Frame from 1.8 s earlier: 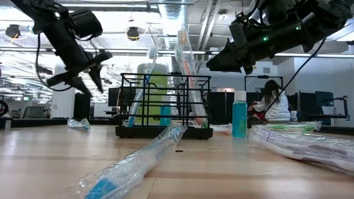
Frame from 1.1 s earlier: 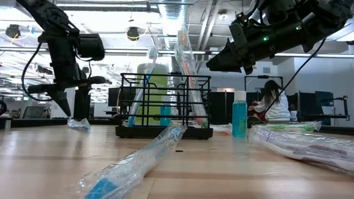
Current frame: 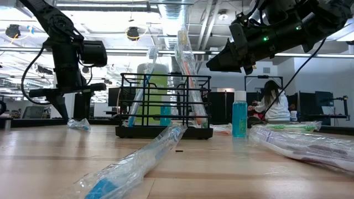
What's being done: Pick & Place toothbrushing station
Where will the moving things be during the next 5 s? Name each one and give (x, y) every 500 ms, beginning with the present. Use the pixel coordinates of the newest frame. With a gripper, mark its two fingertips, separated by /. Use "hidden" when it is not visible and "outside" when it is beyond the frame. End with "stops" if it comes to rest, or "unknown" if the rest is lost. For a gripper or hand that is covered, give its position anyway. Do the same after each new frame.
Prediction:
wrapped light-blue and white toothbrush: (79, 124) (79, 124) (77, 124) (68, 123) (76, 111) (101, 78) (123, 47) (134, 29) (142, 29) (142, 31) (145, 28)
robot's left gripper: (69, 120)/(84, 118) (64, 125)/(80, 123) (66, 127)/(79, 126) (74, 126)/(76, 125) (87, 114)/(87, 114) (117, 67)/(118, 67) (134, 29)/(134, 29) (145, 12)/(145, 12) (152, 6)/(152, 6) stops
robot's right gripper: (207, 66)/(209, 69) (207, 66)/(210, 69) (207, 67)/(210, 70) (207, 67)/(210, 70) (207, 68)/(210, 71) (204, 57)/(206, 61) (194, 19)/(195, 26) outside/(184, 8) outside/(156, 7) outside/(156, 3) outside

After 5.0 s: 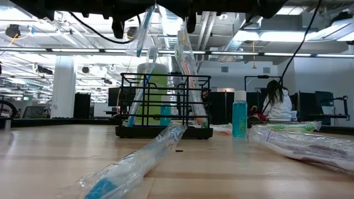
wrapped light-blue and white toothbrush: (145, 28) (151, 29) (155, 25) (159, 19) (174, 12) (186, 15) (189, 27) (190, 41) (191, 53) (193, 64) (194, 70)
robot's left gripper: (154, 4)/(154, 4) (159, 5)/(159, 5) (159, 4)/(159, 4) (158, 5)/(158, 0) (150, 4)/outside stops
robot's right gripper: outside outside outside outside outside outside (182, 8)/(182, 8) (185, 18)/(185, 18) (178, 41)/(178, 41) (189, 47)/(189, 47) (192, 54)/(192, 55)

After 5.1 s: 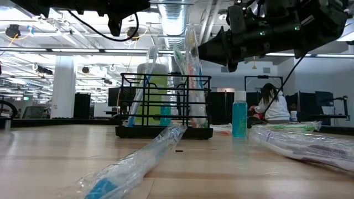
small blue bottle with white cap: (240, 114) (240, 114) (240, 114) (240, 114) (240, 114) (240, 114) (240, 114) (240, 114) (238, 111) (232, 69) (226, 17)
robot's left gripper: (150, 4)/outside (150, 3)/outside (150, 4)/outside (150, 4)/outside (150, 4)/outside (150, 4)/outside (150, 4)/outside (150, 4)/outside (150, 4)/outside (151, 8)/(151, 3) (164, 24)/(164, 13)
robot's right gripper: (192, 54)/(192, 55) (193, 60)/(194, 62) (193, 60)/(196, 65) (211, 65)/(214, 69) (227, 77)/(233, 81) (232, 91)/(239, 93) (233, 95)/(240, 98) (230, 99)/(235, 101) (230, 99)/(234, 100) (230, 38)/(232, 42) outside/(225, 5)

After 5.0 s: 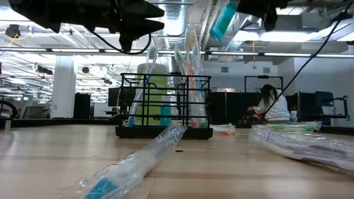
small blue bottle with white cap: (226, 17) (194, 11) (177, 15) (171, 16) (167, 15) (165, 20) (164, 21) (162, 22) (162, 23) (160, 35) (158, 56)
robot's left gripper: (164, 24)/(164, 13) outside (167, 5)/outside (166, 11)/outside (165, 18)/(167, 8) (165, 21)/(167, 16) (164, 24)/(167, 17) (164, 27)/(167, 21) (165, 25)/(167, 22) (165, 28)/(166, 24) (157, 59)/(160, 56)
robot's right gripper: outside/(225, 5) outside outside/(171, 3) outside/(169, 4) outside/(164, 1) (154, 1)/(158, 7) outside/(156, 6) (152, 3)/(155, 9) (152, 4)/(157, 12) (154, 4)/(159, 11) outside

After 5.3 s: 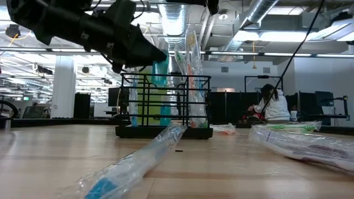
small blue bottle with white cap: (160, 63) (162, 66) (163, 69) (163, 69) (163, 68) (163, 74) (171, 102) stops
robot's left gripper: (163, 61)/(165, 58) (165, 66)/(167, 63) (165, 67)/(168, 62) (165, 66)/(168, 61) (166, 66)/(168, 60) (166, 65)/(169, 59) (166, 65)/(169, 58) (164, 48)/(168, 42) (165, 63)/(168, 58) (164, 67)/(167, 62) (162, 75)/(163, 70)
robot's right gripper: outside outside/(169, 5) (166, 1)/(170, 8) (166, 2)/(170, 9) (167, 4)/(171, 11) (167, 4)/(171, 11) (167, 4)/(171, 11) (169, 8)/(172, 14) (169, 9)/(172, 15) (169, 12)/(172, 18) (169, 12)/(173, 18)

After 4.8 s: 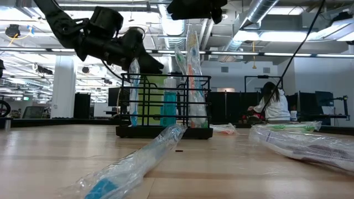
small blue bottle with white cap: (165, 107) (165, 107) (165, 107) (165, 107) (165, 107) (165, 107) (165, 107) (165, 107) (165, 107) (168, 96) (158, 67)
robot's left gripper: (162, 72)/(163, 67) (162, 82)/(163, 79) (163, 90)/(163, 88) (163, 91)/(164, 89) (166, 95)/(167, 93) (166, 99)/(168, 97) (167, 98)/(169, 96) (168, 99)/(170, 97) (169, 98)/(170, 97) (170, 84)/(171, 83) (159, 53)/(159, 50)

